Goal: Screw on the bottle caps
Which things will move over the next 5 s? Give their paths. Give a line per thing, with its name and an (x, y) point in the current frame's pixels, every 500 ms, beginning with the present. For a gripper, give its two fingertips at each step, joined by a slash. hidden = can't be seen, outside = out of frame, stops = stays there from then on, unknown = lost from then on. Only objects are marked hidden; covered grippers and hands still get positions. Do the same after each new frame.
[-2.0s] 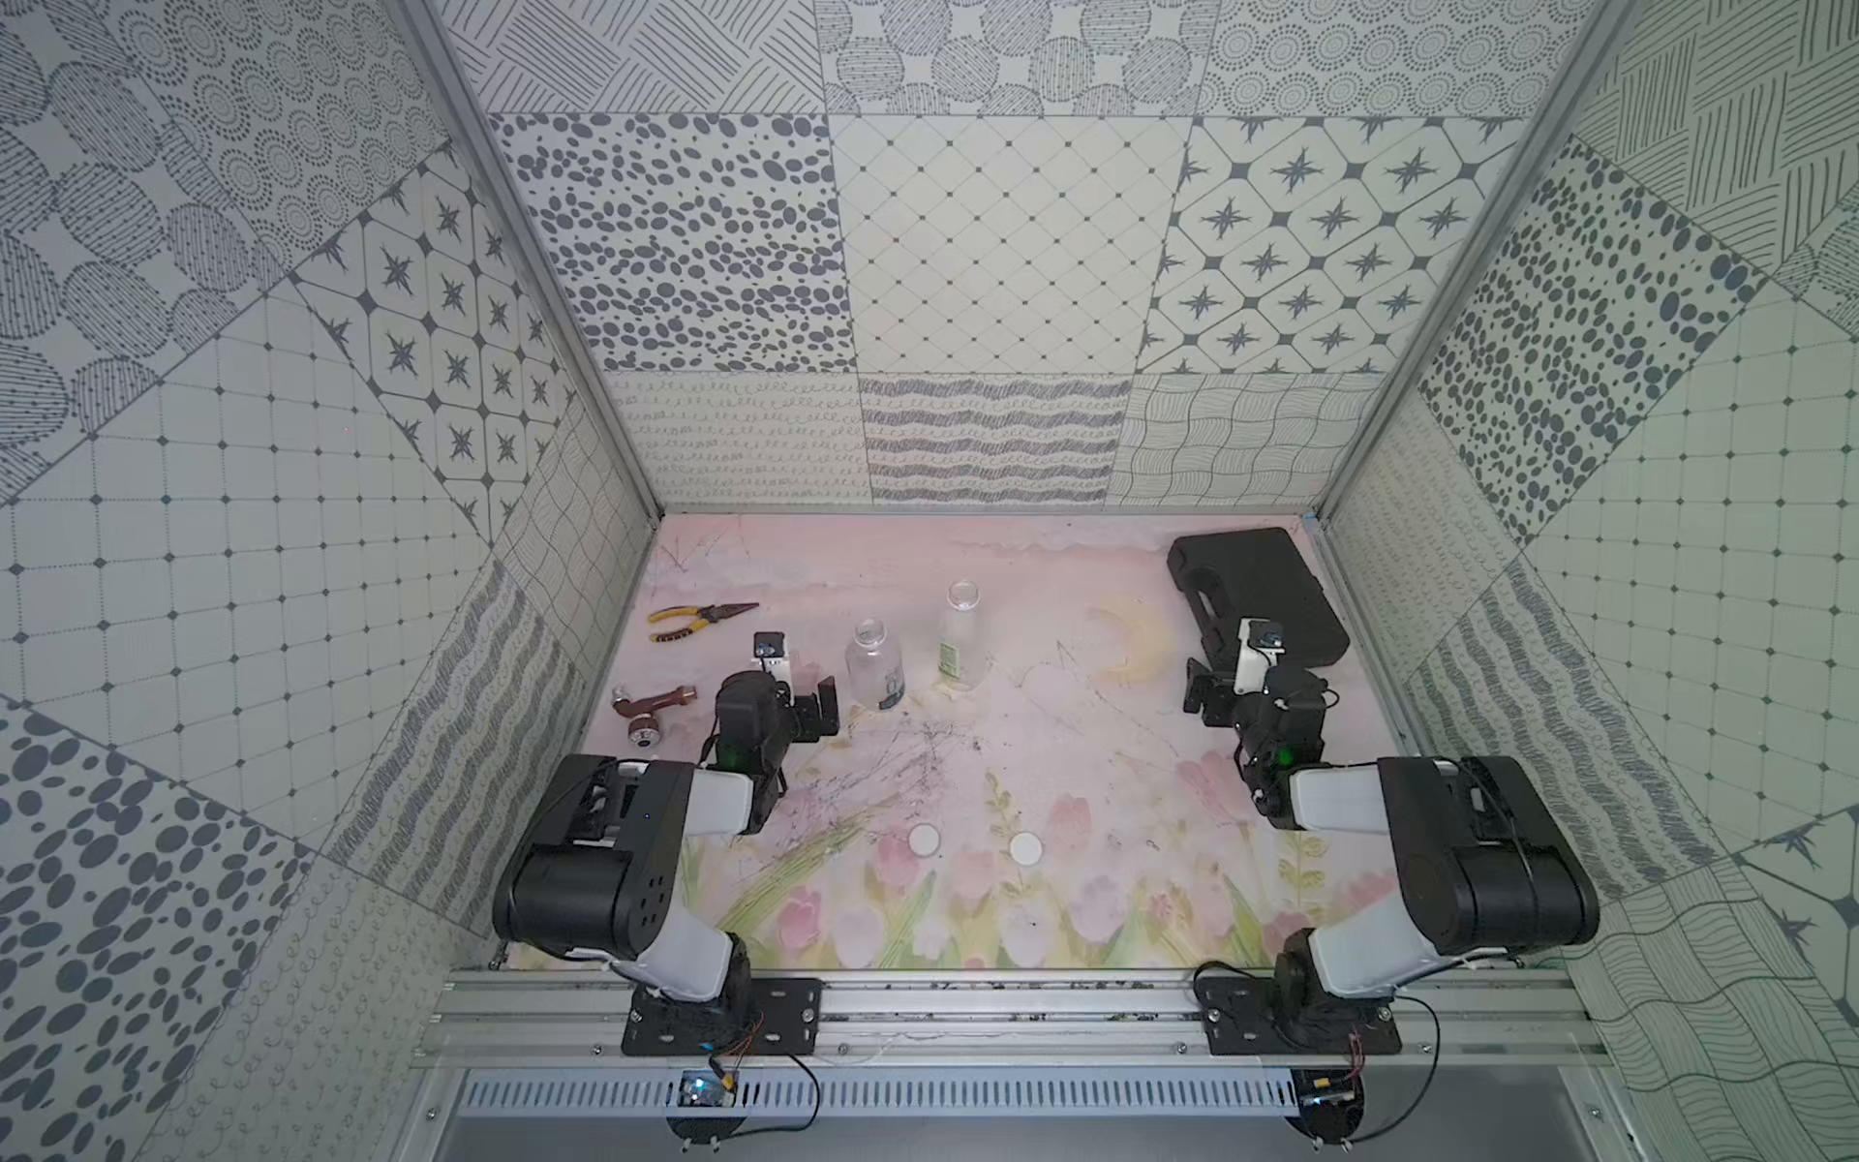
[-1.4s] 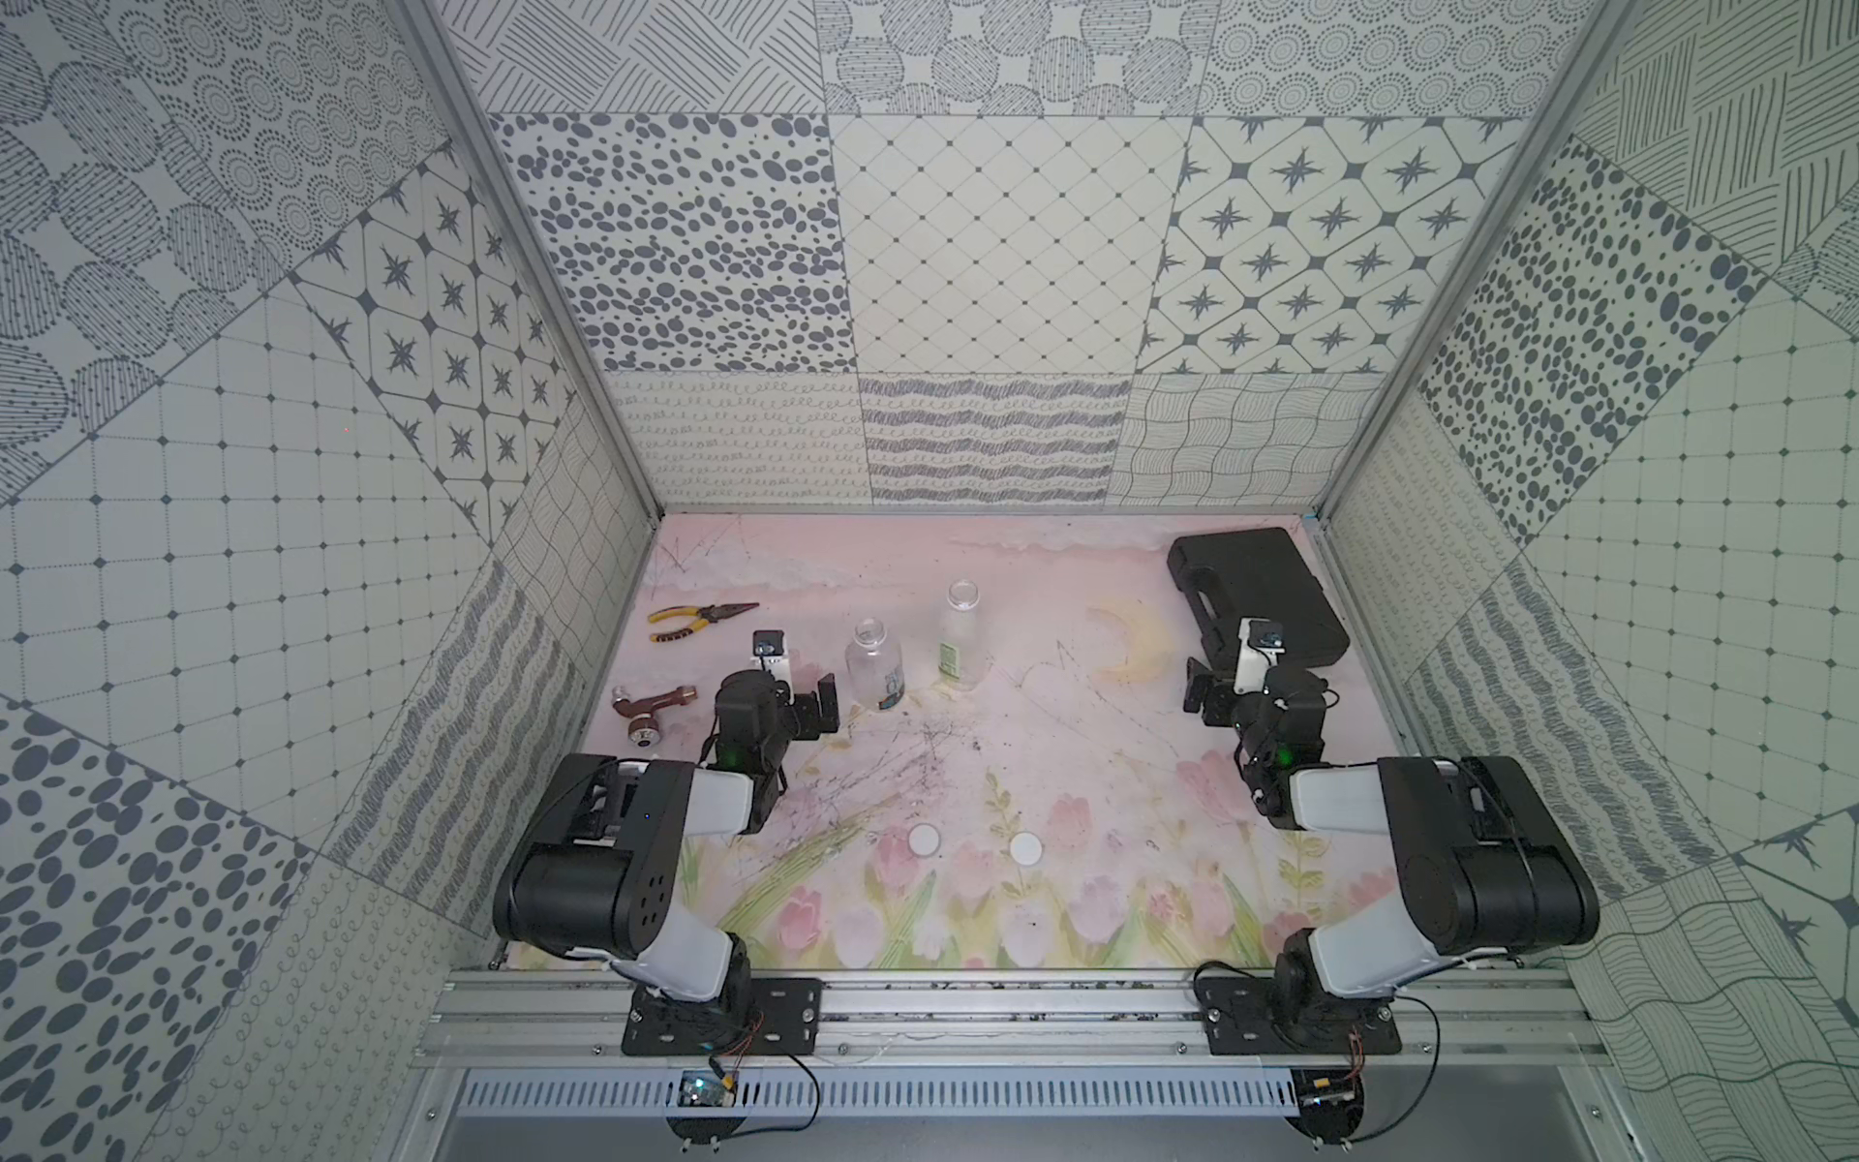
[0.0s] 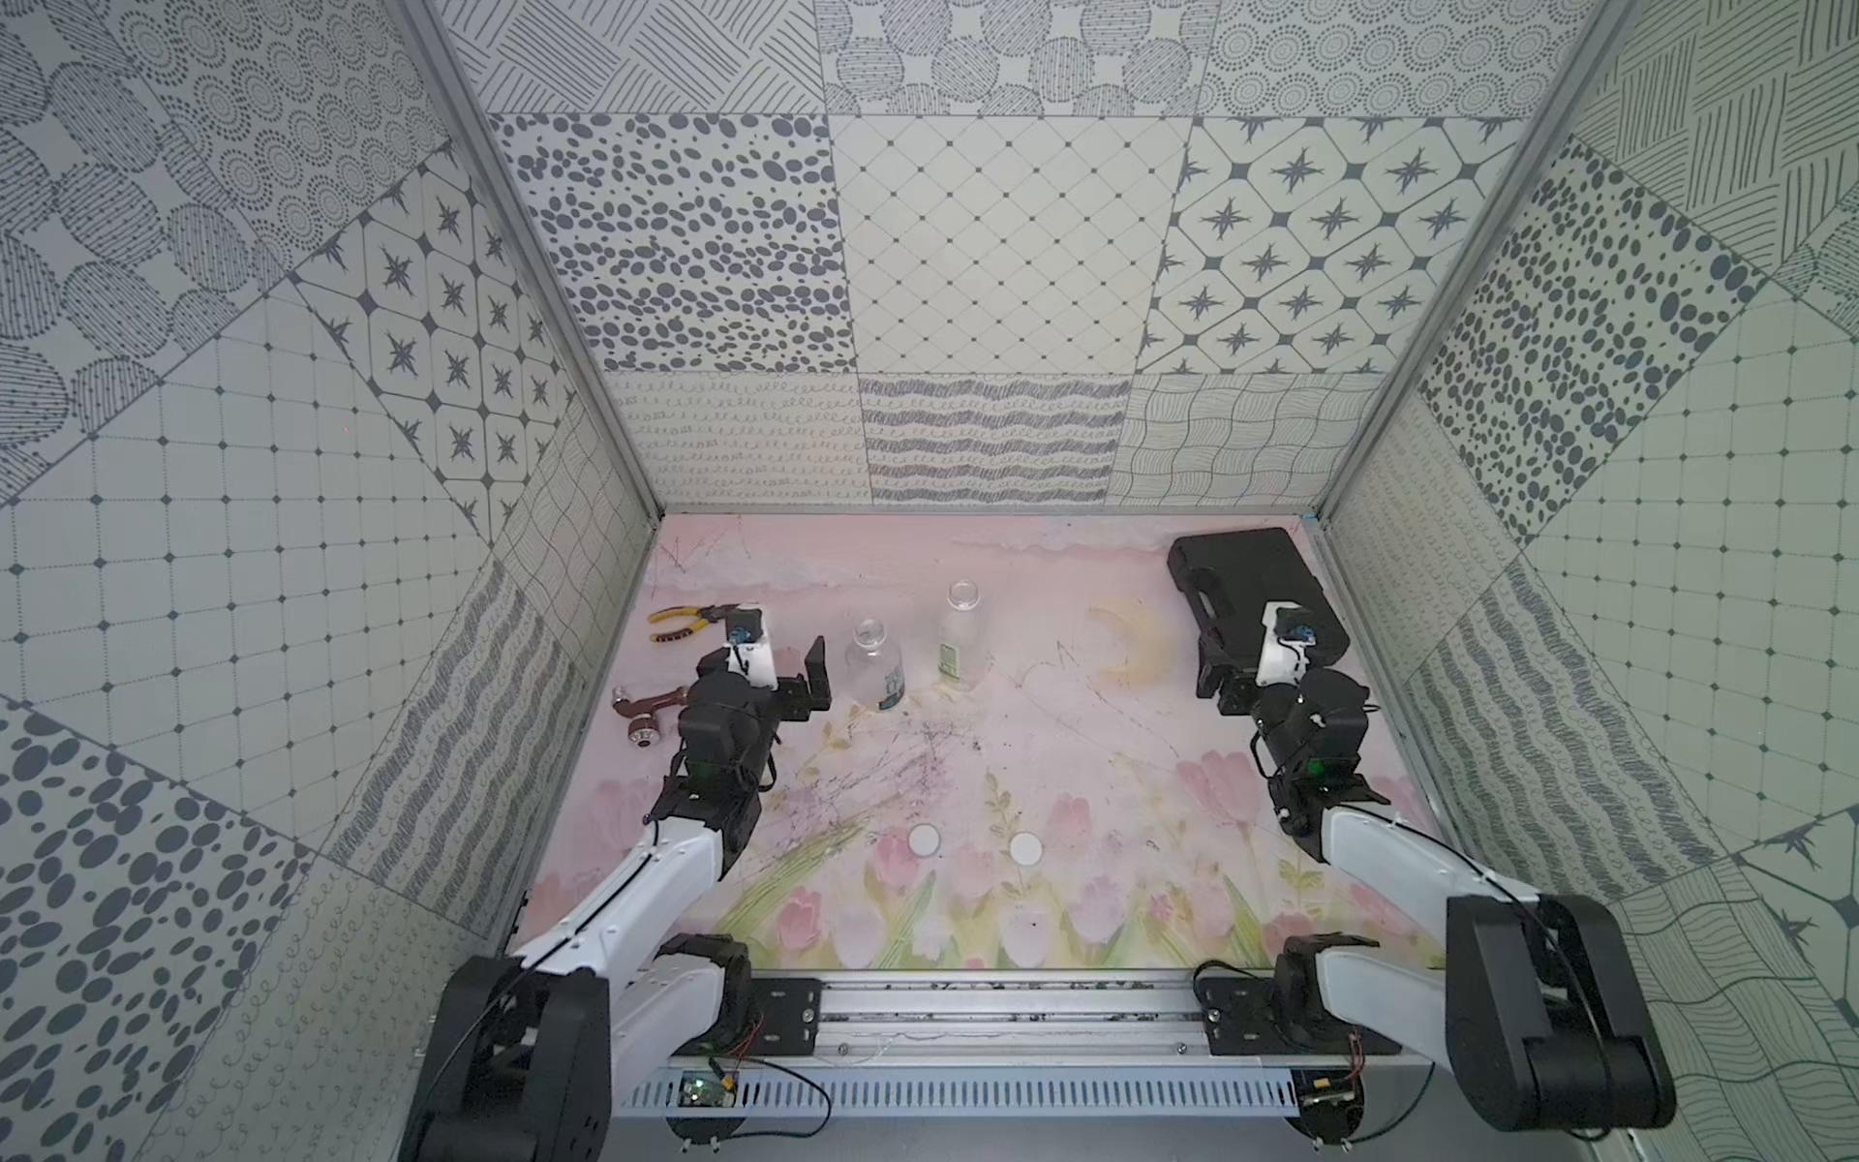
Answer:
robot's left gripper: (747, 640)/(820, 642) (700, 603)/(781, 593) (660, 691)/(735, 649) (666, 722)/(744, 680) (749, 710)/(828, 681) (826, 650)/(901, 637) (844, 632)/(906, 627) (843, 639)/(895, 636) (851, 644)/(892, 640) stops
robot's right gripper: (1199, 638)/(1269, 636) (1274, 551)/(1341, 579) (1276, 609)/(1333, 643) (1239, 619)/(1297, 646) (1142, 646)/(1211, 648) (1122, 661)/(1194, 658) stops

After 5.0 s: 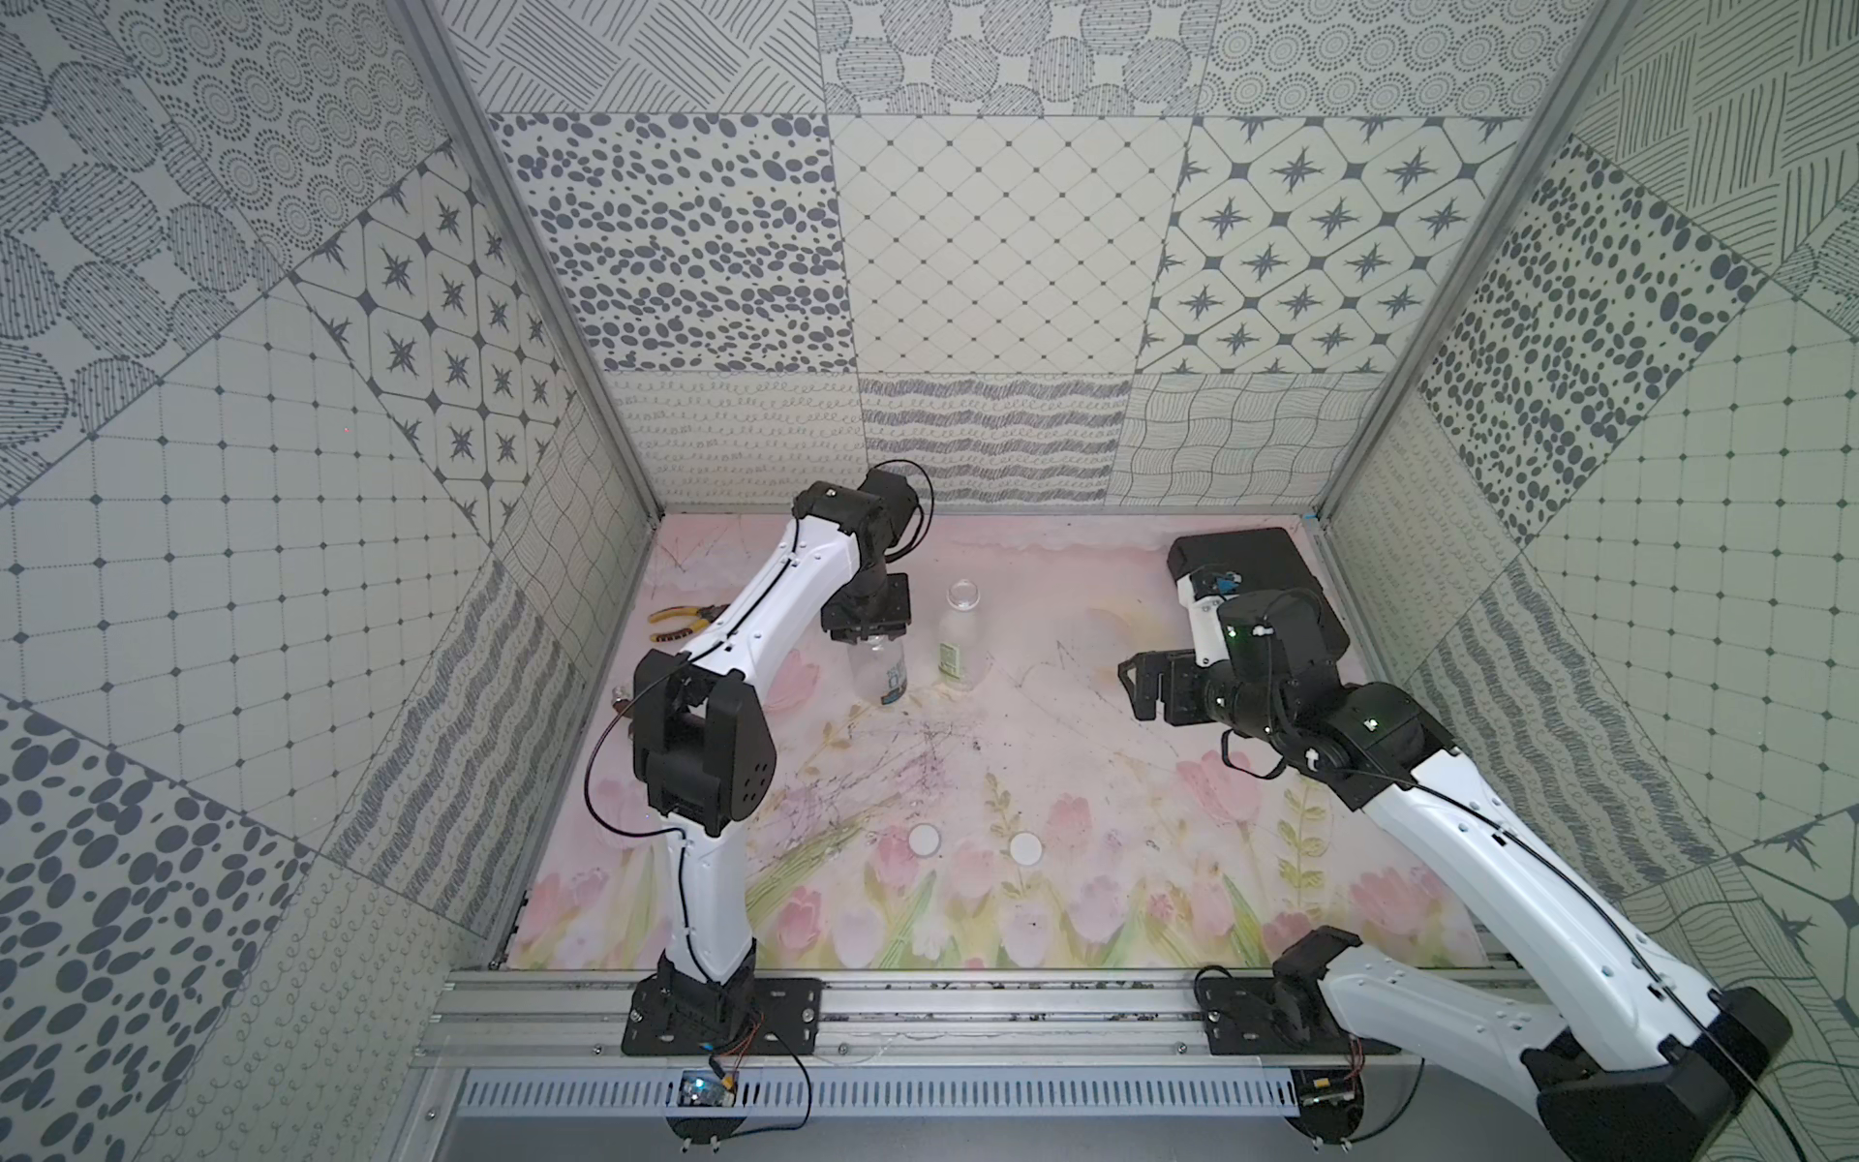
clear bottle with dark label: (877, 659) (875, 672) (903, 697) (937, 724) (976, 746) (1006, 750) (1008, 752) (1008, 752) (1008, 752) hidden hidden
robot's left gripper: (859, 642)/(890, 639) (858, 649)/(890, 648) (861, 693)/(894, 695) (899, 716)/(932, 721) (961, 726)/(995, 735) (999, 731)/(1031, 742) (990, 732)/(1033, 749) (961, 727)/(1037, 752) (817, 708)/(904, 713) (654, 748)/(746, 735) (630, 777)/(720, 766)
robot's right gripper: (1120, 670)/(1193, 664) (1120, 670)/(1193, 664) (1121, 670)/(1194, 663) (1123, 672)/(1196, 665) (1132, 668)/(1209, 664) (1156, 670)/(1236, 673) (1157, 671)/(1236, 673) (1157, 678)/(1236, 679) (1027, 732)/(1102, 696) (908, 827)/(977, 777) (895, 856)/(948, 822)

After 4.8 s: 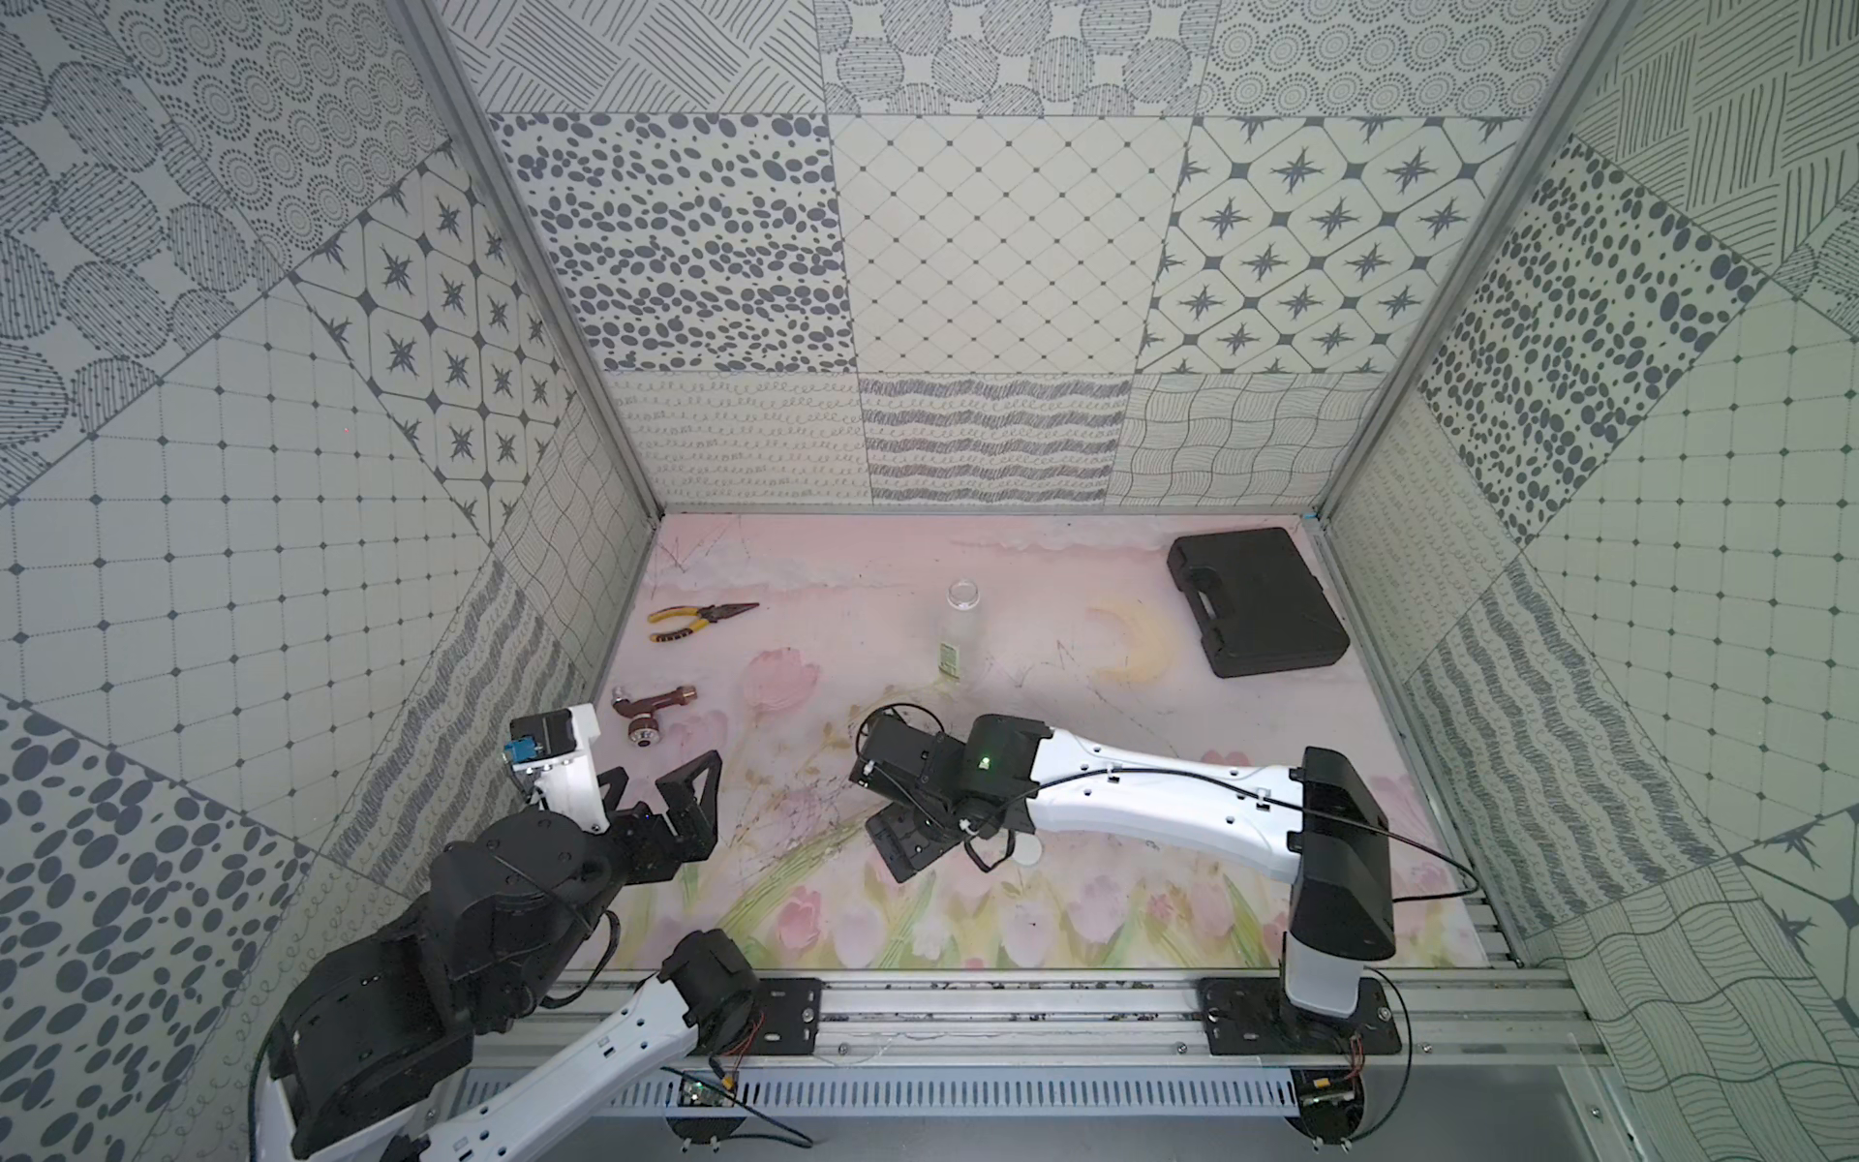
robot's left gripper: (628, 770)/(718, 756) (637, 780)/(727, 771) (641, 780)/(732, 774) (641, 780)/(732, 774) (642, 779)/(732, 773) (642, 780)/(732, 774) (644, 779)/(734, 773) (658, 769)/(748, 764) (745, 749)/(828, 758) (883, 738)/(954, 765) (960, 740)/(1017, 783)
robot's right gripper: (889, 846)/(950, 804) (901, 852)/(947, 825) (909, 845)/(947, 824) (908, 850)/(943, 830) (905, 854)/(939, 834) (908, 855)/(936, 836) (905, 858)/(932, 839) (935, 842)/(964, 823) (1040, 864)/(1072, 848) (1109, 843)/(1145, 840) (1101, 820)/(1136, 821)

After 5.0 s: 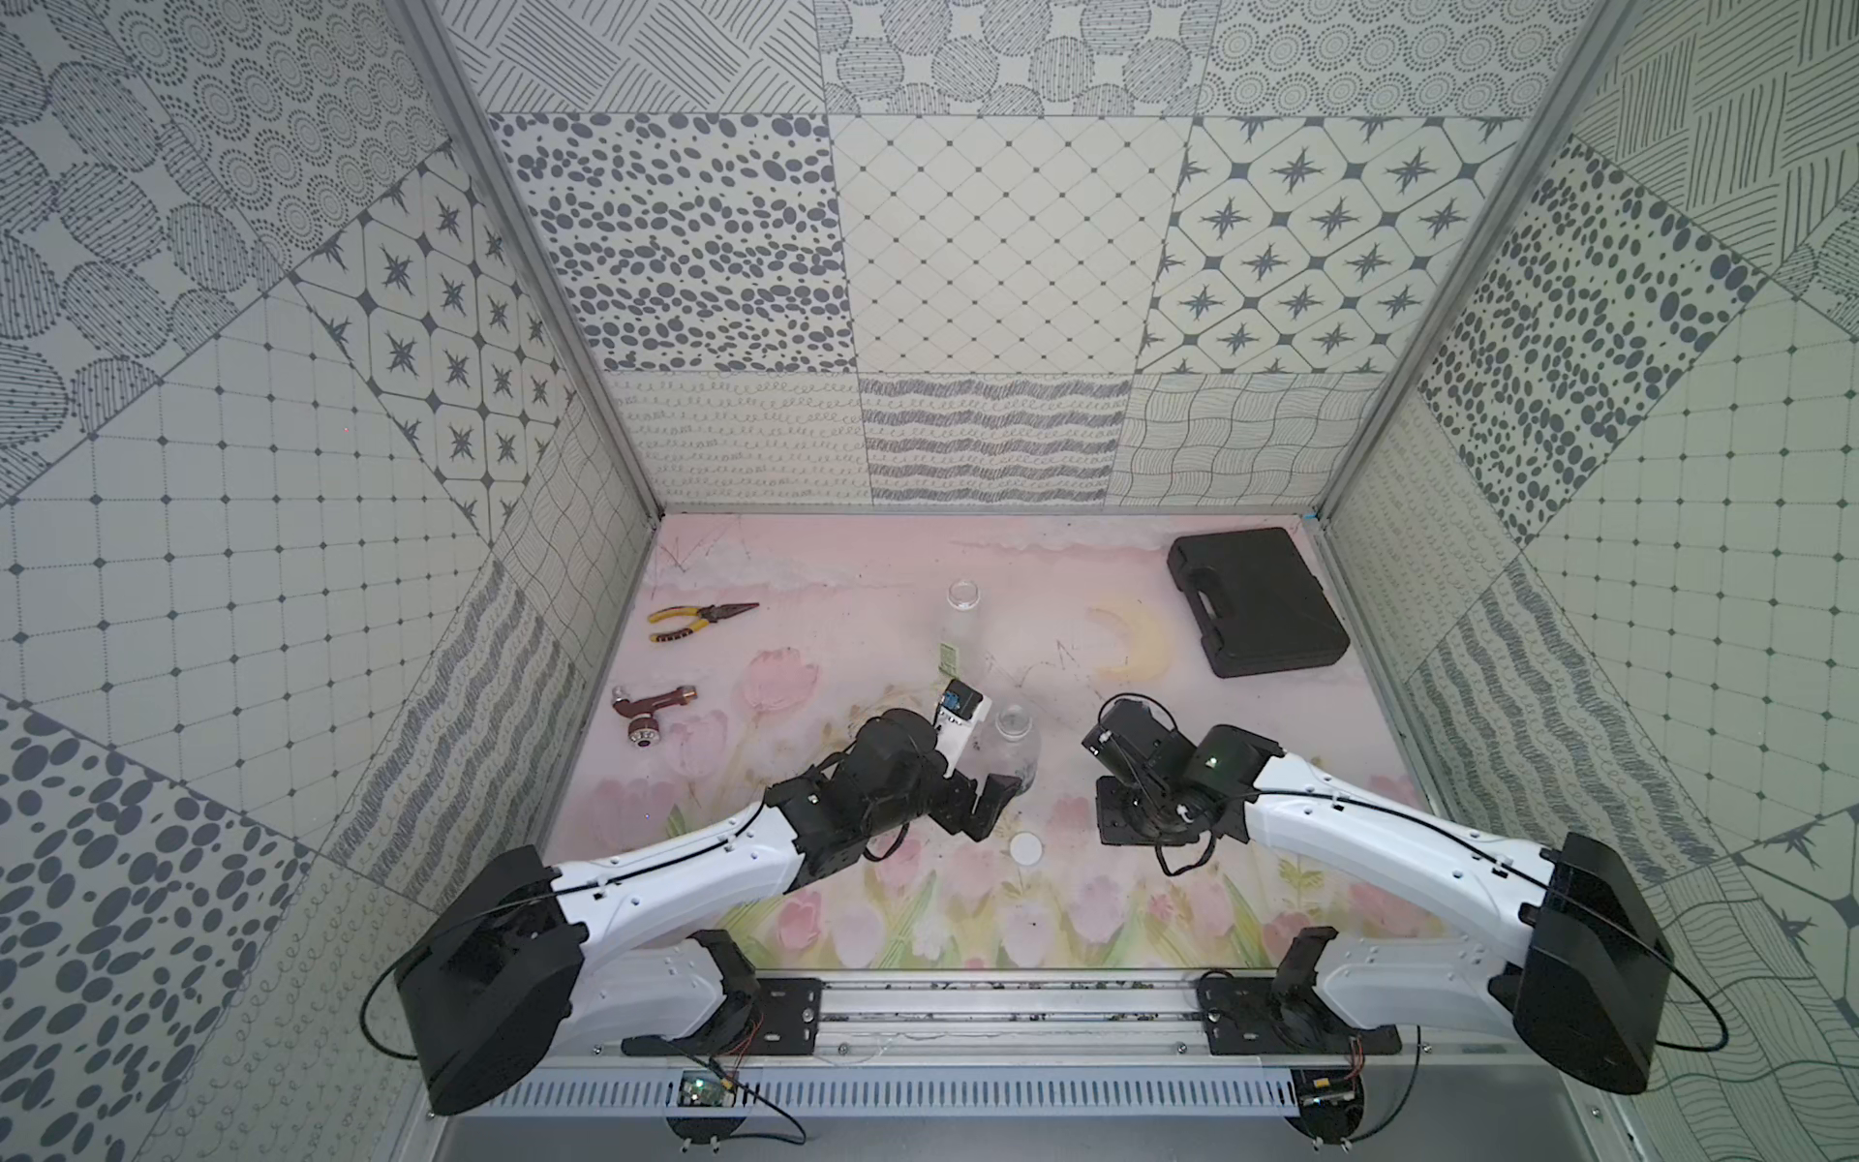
clear bottle with dark label: (1008, 752) (1008, 752) (1015, 751) (1023, 750) (1035, 749) (1050, 751) stops
robot's left gripper: (960, 740)/(1017, 783) (985, 721)/(1037, 770) (996, 704)/(1045, 754) (1013, 707)/(1050, 749) (1030, 711)/(1064, 754) (1065, 719)/(1096, 765) (1054, 722)/(1096, 784) (1045, 727)/(1086, 788) stops
robot's right gripper: (1101, 820)/(1136, 821) (1099, 818)/(1133, 819) (1100, 820)/(1133, 821) (1108, 817)/(1141, 818) (1121, 809)/(1154, 810) (1129, 799)/(1162, 800) (1126, 776)/(1160, 775) (1099, 738)/(1132, 734) (1067, 725)/(1100, 719) stops

